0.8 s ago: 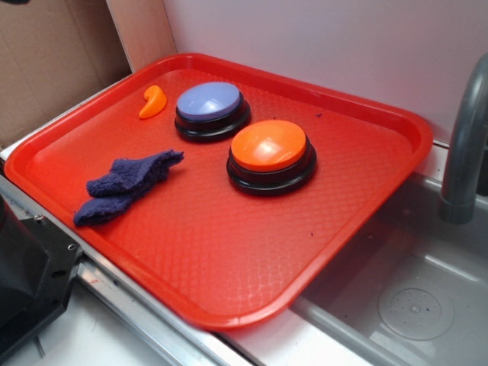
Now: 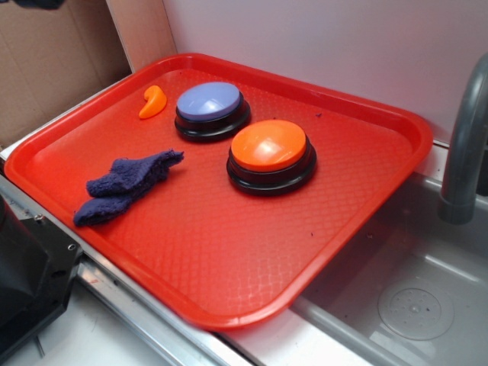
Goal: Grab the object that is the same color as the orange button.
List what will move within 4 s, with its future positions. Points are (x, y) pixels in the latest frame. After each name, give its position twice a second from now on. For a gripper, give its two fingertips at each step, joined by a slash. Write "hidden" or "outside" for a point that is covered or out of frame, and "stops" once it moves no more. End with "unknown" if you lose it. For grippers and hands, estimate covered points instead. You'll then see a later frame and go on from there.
small orange curved toy: (153, 102) (153, 102) (153, 102) (153, 102) (153, 102) (152, 102) (149, 103) (144, 105) (144, 97)
robot's right gripper: (9, 4)/(51, 9) (58, 17)/(109, 16) (88, 54)/(139, 46) (108, 77)/(158, 69) (122, 101)/(170, 93) (130, 116)/(175, 103) (136, 116)/(168, 107) (139, 117)/(165, 110) (139, 110)/(164, 103)

